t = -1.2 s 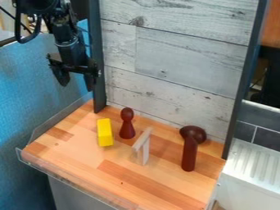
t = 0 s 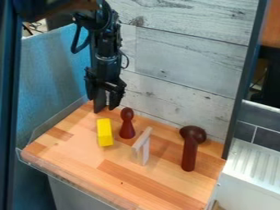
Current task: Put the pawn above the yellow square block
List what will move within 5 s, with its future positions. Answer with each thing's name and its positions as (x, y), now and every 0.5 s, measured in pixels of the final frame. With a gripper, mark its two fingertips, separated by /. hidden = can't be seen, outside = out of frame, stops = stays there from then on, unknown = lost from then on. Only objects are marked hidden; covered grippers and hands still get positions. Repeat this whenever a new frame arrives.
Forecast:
dark red wooden pawn: (127, 124) (127, 124) (127, 124) (127, 124) (127, 124) (127, 122) (125, 116) (122, 111) (116, 109) (111, 107) (106, 106)
black robot gripper: (91, 100)/(111, 110) (99, 103)/(119, 113) (106, 106)/(126, 115) (110, 108)/(130, 117) (112, 109)/(131, 118) (119, 113)/(131, 119) (114, 108)/(127, 111) (110, 103)/(123, 105) (106, 100)/(119, 103) (101, 98)/(114, 101) (97, 96)/(110, 101)

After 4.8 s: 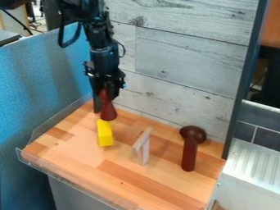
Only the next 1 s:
dark red wooden pawn: (107, 106) (104, 106) (104, 114)
black robot gripper: (98, 96)/(111, 100) (96, 97)/(108, 101) (95, 104)/(108, 109)

